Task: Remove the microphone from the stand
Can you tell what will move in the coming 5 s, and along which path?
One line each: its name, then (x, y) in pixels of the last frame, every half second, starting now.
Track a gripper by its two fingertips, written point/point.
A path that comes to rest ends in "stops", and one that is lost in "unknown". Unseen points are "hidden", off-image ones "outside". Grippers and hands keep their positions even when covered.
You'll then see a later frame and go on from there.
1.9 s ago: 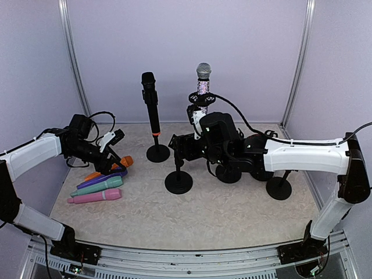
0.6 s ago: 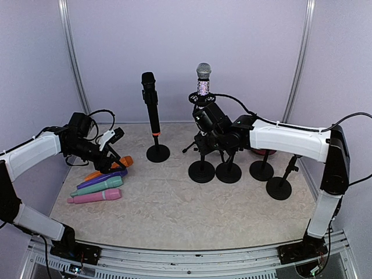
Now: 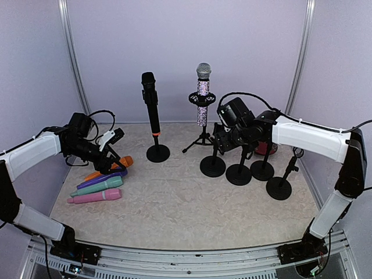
black microphone with orange end: (152, 103) (152, 103) (152, 103) (152, 103) (151, 103) (150, 104) (150, 107) (157, 121) (159, 127) (158, 131) (158, 134)
tall black stand with large clamp: (155, 128) (155, 128) (155, 128) (155, 128) (154, 128) (154, 128) (154, 131) (159, 148) (160, 154) (159, 157) (158, 160)
robot's left gripper: (120, 159)/(125, 169) (117, 156)/(124, 167) (111, 144)/(120, 152) (105, 145)/(115, 152) (104, 145)/(113, 154) (101, 145)/(110, 155) (100, 147)/(109, 156) (107, 143)/(114, 153) (125, 135)/(125, 152) (142, 128)/(137, 144) (145, 130)/(140, 146)
robot's right gripper: (220, 141)/(237, 134) (204, 89)/(228, 85) (151, 86)/(176, 77) (149, 103)/(170, 94) (143, 103)/(161, 96) (144, 101)/(156, 96) (145, 103)/(154, 99) (151, 117)/(159, 110) (155, 134)/(161, 126) (153, 139)/(158, 130) (146, 126)/(153, 113)

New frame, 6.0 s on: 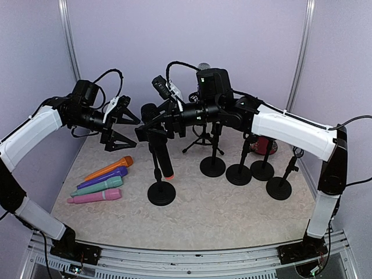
tall black stand with large clamp: (156, 166) (154, 167) (153, 169) (156, 166) (158, 162) (157, 166) (156, 169) (155, 170) (154, 171) (153, 172) (153, 174)
robot's left gripper: (140, 123)/(136, 145) (150, 128)/(143, 149) (145, 130)/(140, 145) (143, 136)/(142, 140) (148, 129)/(142, 151) (145, 131)/(142, 145) (141, 134)/(141, 141) (141, 134)/(141, 142) (140, 128)/(138, 151) (144, 132)/(138, 152) (144, 135)/(139, 151)
robot's right gripper: (144, 129)/(147, 119) (141, 131)/(142, 122) (143, 131)/(143, 122) (143, 132)/(143, 123) (144, 127)/(145, 117) (139, 130)/(140, 121) (148, 131)/(165, 113) (150, 138)/(164, 127) (149, 142)/(157, 132) (150, 145)/(155, 134) (143, 144)/(149, 132)

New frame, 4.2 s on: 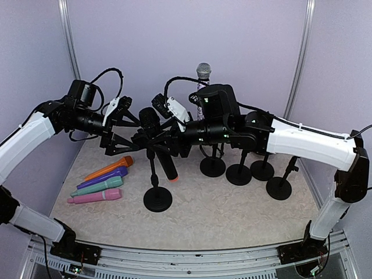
black microphone with orange end: (160, 144) (158, 144) (154, 146) (182, 218) (195, 226) (195, 225) (197, 225) (190, 235) (156, 228) (118, 216) (116, 215)
robot's left gripper: (141, 125)/(138, 149) (144, 136)/(139, 153) (144, 136)/(140, 150) (143, 138)/(141, 146) (145, 126)/(141, 150) (135, 119)/(134, 142) (101, 115)/(106, 134) (104, 148)/(106, 167) (100, 146)/(104, 163) (99, 139)/(105, 154) (101, 138)/(108, 153)
robot's right gripper: (151, 143)/(157, 133) (148, 145)/(153, 134) (141, 142)/(148, 129) (138, 134)/(146, 119) (171, 142)/(187, 127) (190, 208)/(206, 200) (189, 223)/(196, 220) (191, 243)/(196, 237) (142, 233)/(144, 225) (114, 218)/(115, 209) (108, 222)/(111, 202)

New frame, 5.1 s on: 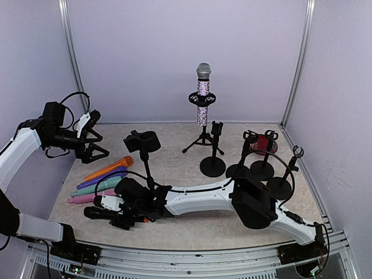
black microphone with orange end: (116, 215) (116, 215) (109, 214) (95, 212) stops
tall black stand with large clamp: (149, 173) (149, 173) (144, 171) (134, 166) (131, 165) (137, 165) (143, 166) (148, 167) (153, 156) (157, 136) (156, 130)
robot's left gripper: (102, 139)/(108, 153) (104, 139)/(109, 154) (104, 138)/(110, 153) (104, 137)/(109, 152) (111, 138)/(115, 154) (127, 141)/(129, 159) (129, 148)/(130, 165) (124, 146)/(125, 163) (127, 156)/(128, 174) (131, 161)/(126, 189) (131, 164)/(128, 183)
robot's right gripper: (112, 222)/(115, 203) (153, 224)/(156, 215) (145, 219)/(146, 217) (125, 215)/(128, 209) (143, 205)/(151, 192) (149, 183)/(160, 171) (155, 190)/(166, 178) (147, 179)/(153, 172) (155, 171)/(159, 168) (151, 143)/(156, 142) (148, 139)/(153, 139)

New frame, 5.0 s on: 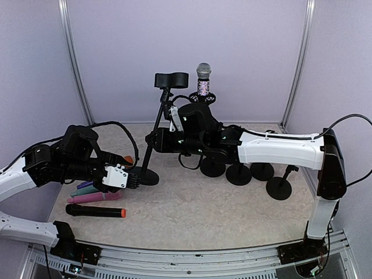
tall black stand with large clamp: (156, 130) (155, 130) (161, 123) (162, 115) (146, 122) (136, 149) (183, 188) (184, 190) (183, 185) (180, 180) (174, 173)
robot's left gripper: (131, 165)/(128, 182) (133, 171)/(130, 183) (139, 167)/(138, 171) (140, 165)/(139, 169) (139, 160)/(139, 164) (137, 162)/(137, 162) (133, 158)/(133, 158) (138, 173)/(133, 195) (152, 171)/(139, 185) (152, 189)/(142, 195) (143, 191)/(139, 193)
robot's right gripper: (147, 139)/(152, 139) (146, 138)/(151, 139) (153, 133)/(158, 134) (153, 127)/(157, 126) (148, 119)/(149, 117) (137, 125)/(140, 119) (153, 137)/(160, 132) (176, 171)/(192, 170) (186, 179)/(202, 180) (194, 174)/(208, 176) (194, 173)/(208, 175)

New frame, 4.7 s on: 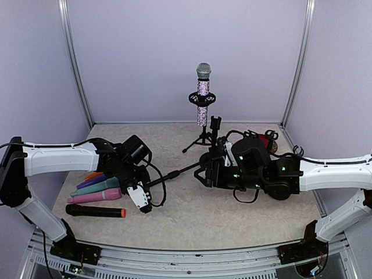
tall black stand with large clamp: (177, 173) (171, 174) (159, 152) (150, 131) (147, 124) (148, 120) (150, 116) (151, 111) (153, 108) (151, 107) (145, 108)
robot's left gripper: (147, 189)/(144, 190) (136, 196)/(132, 198) (137, 188)/(135, 191) (135, 174)/(134, 178) (134, 171)/(133, 175) (135, 168)/(135, 172) (137, 168)/(137, 172) (139, 164)/(139, 169) (138, 167)/(138, 172) (141, 167)/(141, 172) (138, 157)/(139, 161)
robot's right gripper: (195, 174)/(209, 176) (193, 170)/(207, 172) (187, 163)/(200, 166) (155, 148)/(170, 150) (141, 132)/(153, 133) (137, 130)/(144, 130) (139, 130)/(145, 130) (140, 122)/(143, 120) (139, 123)/(139, 119) (135, 132)/(143, 123) (150, 122)/(167, 118)

